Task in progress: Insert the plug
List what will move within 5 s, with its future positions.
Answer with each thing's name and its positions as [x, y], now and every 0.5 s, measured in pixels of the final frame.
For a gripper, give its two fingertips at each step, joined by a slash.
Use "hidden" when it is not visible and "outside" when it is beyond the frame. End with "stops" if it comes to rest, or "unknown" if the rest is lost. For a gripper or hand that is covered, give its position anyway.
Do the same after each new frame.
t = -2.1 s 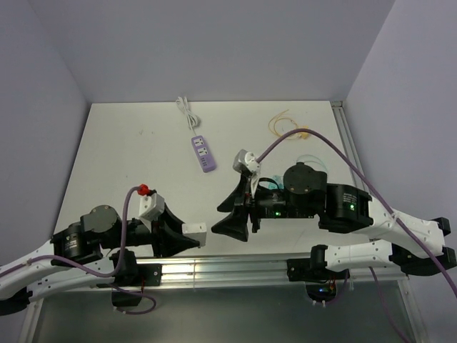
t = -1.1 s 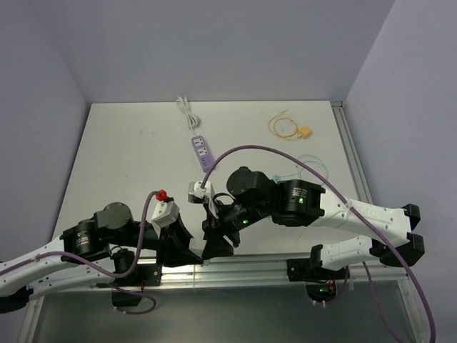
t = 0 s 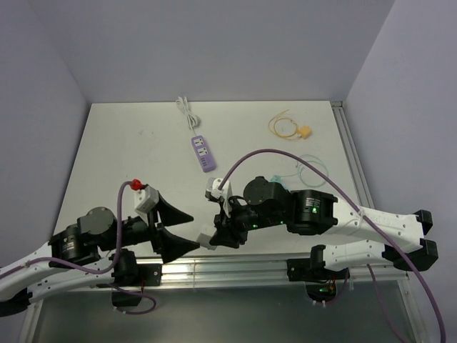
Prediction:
white plug adapter: [208, 238] [226, 219] hidden hidden hidden hidden hidden hidden hidden [230, 232] [230, 238]
robot's left gripper: [193, 218]/[200, 243] [165, 202]/[175, 222] [170, 206]/[180, 225] [177, 206]/[186, 226] [181, 206]/[190, 227] [182, 206]/[191, 227] [182, 206]/[191, 227] [181, 205]/[190, 227] [189, 207]/[197, 229] [206, 218]/[211, 242] [217, 227]/[220, 249]
robot's right gripper: [209, 241]/[211, 232] [236, 216]/[241, 209] [255, 196]/[261, 189] [261, 195]/[267, 189] [262, 200]/[267, 195] [264, 202]/[269, 196] [263, 201]/[268, 195] [260, 200]/[264, 194] [253, 199]/[257, 193] [231, 227]/[231, 218] [232, 243]/[230, 234]

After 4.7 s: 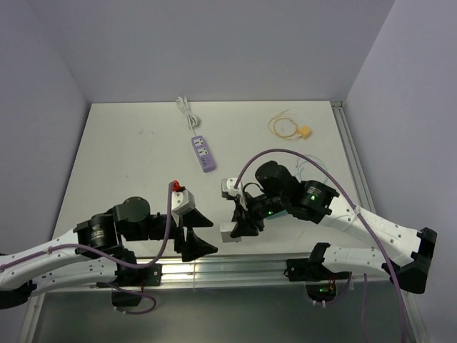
white plug adapter: [230, 232] [229, 244] [221, 223] [213, 203] [188, 158] [184, 134] [193, 126] [198, 133] [198, 135] [199, 135] [204, 135]
robot's left gripper: [213, 224]/[218, 248] [223, 229]/[226, 248] [224, 237]/[225, 244] [210, 199]/[214, 204] [175, 152]/[180, 156] [182, 136]/[186, 140] [191, 127]/[195, 132] [197, 132]/[199, 137] [197, 132]/[200, 137] [197, 133]/[200, 138] [202, 132]/[204, 136]
robot's right gripper: [230, 235]/[230, 226] [230, 245]/[228, 236] [227, 245]/[225, 236] [228, 224]/[234, 198] [231, 215]/[244, 195] [236, 202]/[252, 188] [239, 197]/[256, 185] [241, 195]/[258, 184] stops

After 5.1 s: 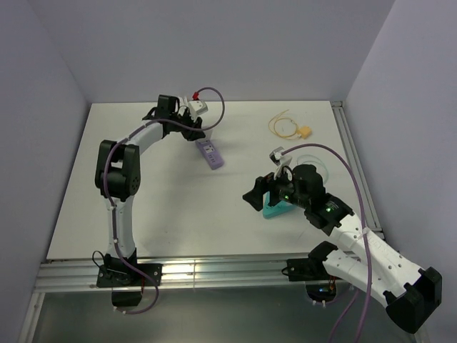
white plug adapter: [205, 134] [213, 145] [222, 154] hidden hidden [224, 156] stops
purple power strip: [209, 152] [225, 162] [236, 166] [238, 165] [238, 166] [236, 169] stops
robot's left gripper: [203, 132]/[206, 137] [211, 145]/[216, 148] [219, 158]/[225, 160] [220, 158]/[226, 160] [220, 158]/[226, 161] [208, 175]/[220, 180] [197, 158]/[218, 166] [193, 166]/[211, 176] [197, 174]/[213, 184] [197, 173]/[214, 182] [198, 170]/[214, 179]
robot's right gripper: [243, 195]/[260, 184] [245, 194]/[262, 183] [246, 193]/[265, 187] [251, 180]/[271, 175] [253, 172]/[275, 170] [255, 166]/[277, 166] [269, 140]/[293, 147] [285, 116]/[304, 128] [288, 124]/[303, 135] [287, 129]/[298, 137] [287, 133]/[297, 140]

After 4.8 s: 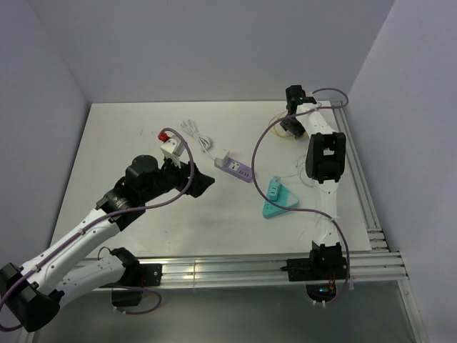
yellow charger with cable: [304, 132] hidden hidden hidden [246, 126] [231, 145] [225, 150] [221, 156] [215, 164] [213, 166] [207, 164]
robot's left gripper: [198, 170]/[214, 179] [199, 167]/[214, 176] [198, 164]/[215, 173] [197, 144]/[216, 155] [201, 135]/[219, 142] [212, 152]/[226, 152] [217, 152]/[228, 150] [217, 156]/[219, 156] [215, 157]/[216, 159] [215, 160]/[216, 161] [205, 156]/[205, 158]
robot's right gripper: [287, 131]/[297, 138] [290, 137]/[292, 138] [289, 141]/[289, 141] [272, 112]/[272, 112] [247, 140]/[247, 140] [239, 159]/[239, 159] [235, 164]/[235, 164] [232, 169]/[232, 169] [229, 174]/[229, 174] [223, 176]/[229, 166] [217, 176]/[226, 160]

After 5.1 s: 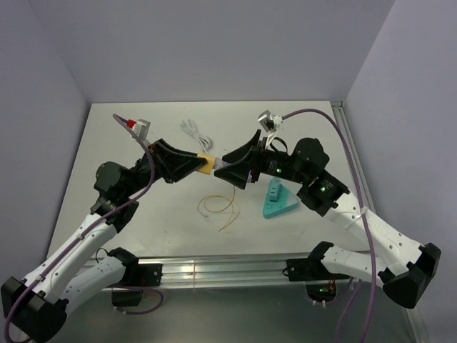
purple power strip: [235, 169] [235, 169] [235, 169] [235, 169] [235, 169] [235, 169] [235, 169] [235, 169] [232, 168] [229, 167] [226, 166]
yellow charger with cable: [205, 164] [204, 164] [206, 153] [213, 146] [232, 155] [240, 156] [241, 158] [239, 160] [236, 160] [232, 160] [228, 159]
robot's left gripper: [205, 157]/[205, 159] [204, 156]/[204, 158] [203, 154]/[203, 157] [158, 151]/[172, 154] [147, 155]/[166, 156] [147, 154]/[166, 156] [150, 156]/[169, 157] [150, 157]/[170, 158] [150, 157]/[170, 158] [149, 159]/[169, 160] [145, 158]/[166, 160]
robot's right gripper: [215, 171]/[222, 157] [208, 168]/[209, 161] [204, 165]/[205, 161] [218, 149]/[223, 146] [239, 163]/[245, 159] [238, 159]/[243, 154] [240, 162]/[244, 156] [239, 164]/[243, 159] [238, 163]/[242, 158] [235, 160]/[238, 154] [229, 161]/[231, 155]

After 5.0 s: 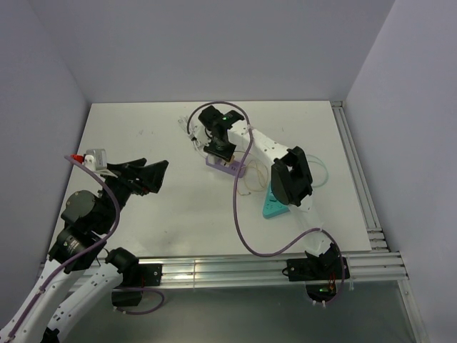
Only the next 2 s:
white plug adapter: [213, 156] [204, 175] [199, 183] stops
purple power strip: [226, 166] [218, 184] [214, 191] stops
yellow charger with cable: [228, 159] [219, 177] [215, 184] stops
robot's left gripper: [145, 159]/[166, 160] [144, 161]/[165, 162] [142, 163]/[163, 164] [140, 165]/[161, 165] [140, 168]/[160, 166]
robot's right gripper: [227, 162]/[230, 156] [219, 179]/[221, 173] [213, 189]/[215, 182] [212, 189]/[214, 181] [208, 192]/[218, 170]

